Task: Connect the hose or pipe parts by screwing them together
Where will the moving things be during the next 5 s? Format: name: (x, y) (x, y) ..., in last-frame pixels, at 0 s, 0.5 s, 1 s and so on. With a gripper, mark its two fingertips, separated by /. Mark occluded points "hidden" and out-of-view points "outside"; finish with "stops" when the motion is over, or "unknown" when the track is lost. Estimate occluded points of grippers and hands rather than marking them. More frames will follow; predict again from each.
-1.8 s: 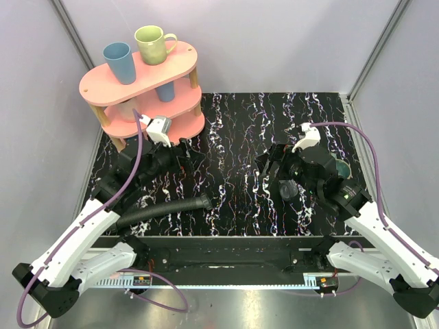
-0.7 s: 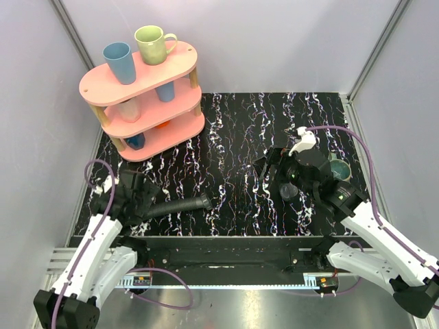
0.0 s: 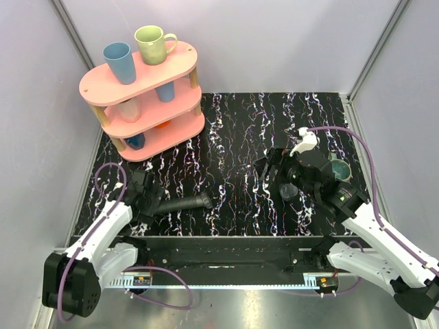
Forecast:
grey corrugated hose: (162, 208) (163, 206) (198, 193) (206, 195) (207, 196) (207, 196) (207, 196) (211, 196) (222, 198) (225, 199) (225, 199)
robot's left gripper: (155, 216)/(162, 196) (163, 214)/(169, 199) (201, 201)/(209, 192) (209, 205)/(226, 191) (205, 185)/(224, 175) (154, 175)/(171, 161) (149, 179)/(167, 166) (147, 178)/(165, 165) (147, 179)/(165, 166) (148, 179)/(168, 168) (151, 178)/(170, 169)
robot's right gripper: (254, 163)/(275, 164) (254, 163)/(276, 164) (265, 167)/(290, 169) (272, 170)/(294, 174) (256, 176)/(277, 178) (221, 197)/(238, 191) (214, 208)/(227, 196) (226, 212)/(230, 198) (247, 211)/(248, 198) (248, 208)/(249, 188) (247, 173)/(263, 157)

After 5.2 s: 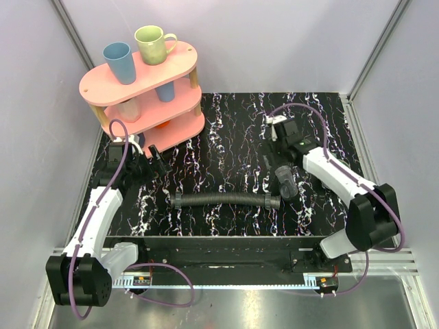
clear plastic elbow fitting: (286, 182) (286, 182) (285, 179) (249, 171) (231, 173) (227, 175) (227, 177) (227, 179) (223, 177) (215, 168) (210, 157)
robot's left gripper: (152, 178)/(170, 168) (155, 178)/(174, 169) (158, 178)/(174, 170) (173, 172)/(190, 166) (200, 163)/(217, 160) (211, 164)/(228, 162) (218, 167)/(228, 167) (217, 170)/(227, 169) (214, 166)/(225, 165) (202, 154)/(212, 153) (194, 147)/(203, 147)
robot's right gripper: (268, 163)/(289, 156) (278, 180)/(297, 176) (280, 176)/(291, 172) (244, 163)/(252, 154) (220, 176)/(226, 164) (219, 174)/(224, 162) (219, 178)/(225, 166) (219, 180)/(225, 168) (218, 183)/(227, 165) (221, 182)/(234, 164) (222, 155)/(237, 153)

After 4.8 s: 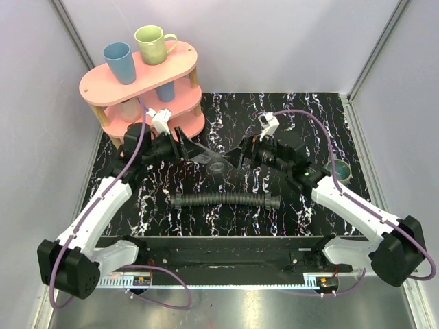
clear plastic elbow fitting: (209, 158) (212, 155) (204, 160) (196, 165) (195, 164) (213, 143) (217, 139) (218, 141) (220, 143) (223, 149) (224, 158)
robot's left gripper: (195, 150)/(204, 149) (198, 148)/(205, 149) (193, 152)/(203, 150) (191, 156)/(201, 151) (189, 156)/(199, 150) (175, 142)/(188, 133) (191, 140)/(194, 140) (210, 145)/(203, 151) (215, 150)/(212, 153) (219, 153)/(218, 155) (215, 163)/(216, 166)
robot's right gripper: (222, 156)/(238, 152) (220, 154)/(232, 152) (218, 165)/(232, 149) (191, 169)/(204, 147) (192, 163)/(201, 151) (203, 145)/(214, 137) (213, 128)/(219, 121) (218, 135)/(218, 125) (218, 137)/(217, 127) (222, 150)/(224, 137) (232, 165)/(245, 150)

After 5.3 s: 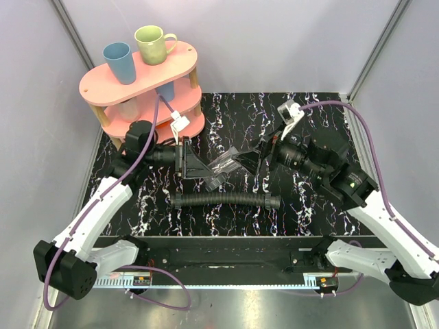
clear plastic elbow fitting: (222, 168) (221, 173) (220, 175) (220, 173) (218, 170) (214, 163) (212, 158) (213, 156) (200, 149) (169, 150) (148, 163)
robot's left gripper: (212, 169)/(214, 173) (212, 174)/(213, 177) (211, 176)/(213, 179) (211, 174)/(213, 178) (211, 171)/(213, 175) (209, 155)/(210, 159) (210, 152)/(209, 155) (214, 153)/(213, 155) (204, 147)/(205, 147) (156, 143)/(164, 138) (140, 170)/(150, 163)
robot's right gripper: (233, 155)/(250, 141) (225, 168)/(236, 156) (228, 169)/(237, 157) (227, 171)/(235, 161) (226, 172)/(230, 166) (223, 162)/(225, 156) (223, 158)/(224, 152) (222, 156)/(224, 150) (223, 163)/(229, 153) (218, 168)/(227, 152) (185, 199)/(189, 179)

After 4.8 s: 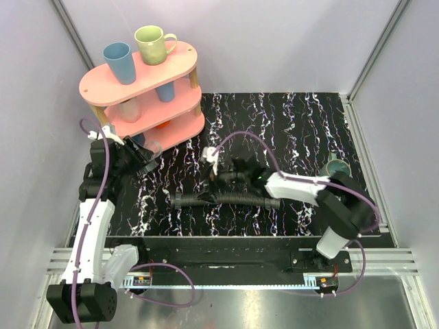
grey corrugated hose: (225, 199) (225, 199) (224, 199) (222, 199) (226, 194) (232, 187) (242, 169) (250, 156) (257, 165) (261, 173) (262, 175)
clear plastic elbow fitting: (149, 157) (147, 169) (149, 169) (150, 170) (153, 168) (155, 165) (160, 158) (169, 154) (182, 159) (187, 162) (192, 168)
robot's left gripper: (142, 159)/(151, 152) (141, 171)/(150, 165) (142, 172)/(152, 165) (144, 172)/(153, 165) (144, 172)/(154, 165) (146, 172)/(156, 166) (153, 155)/(162, 150) (160, 154)/(168, 149) (177, 159)/(185, 158) (182, 161)/(189, 161) (192, 171)/(199, 172)
robot's right gripper: (196, 197)/(201, 178) (180, 202)/(181, 181) (179, 212)/(179, 192) (176, 208)/(177, 188) (175, 207)/(175, 187) (178, 200)/(178, 186) (209, 136)/(214, 120) (209, 137)/(214, 123) (219, 161)/(221, 143) (218, 174)/(221, 158) (220, 179)/(221, 162)

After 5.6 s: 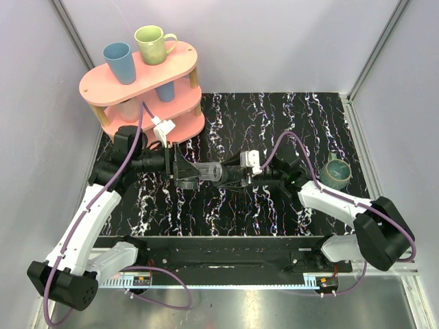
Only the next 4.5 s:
grey corrugated hose: (263, 179) (264, 180) (265, 180) (265, 181) (266, 179) (272, 174) (269, 179) stops
clear plastic elbow fitting: (198, 174) (198, 175) (200, 177) (201, 178) (203, 176) (207, 171) (209, 171) (206, 172) (205, 175) (205, 176)
robot's left gripper: (194, 171)/(200, 172) (196, 172)/(201, 174) (197, 174)/(202, 175) (199, 176)/(205, 176) (202, 176)/(207, 178) (206, 168)/(209, 171) (209, 168)/(212, 169) (202, 168)/(208, 169) (202, 172)/(209, 173) (202, 172)/(210, 172)

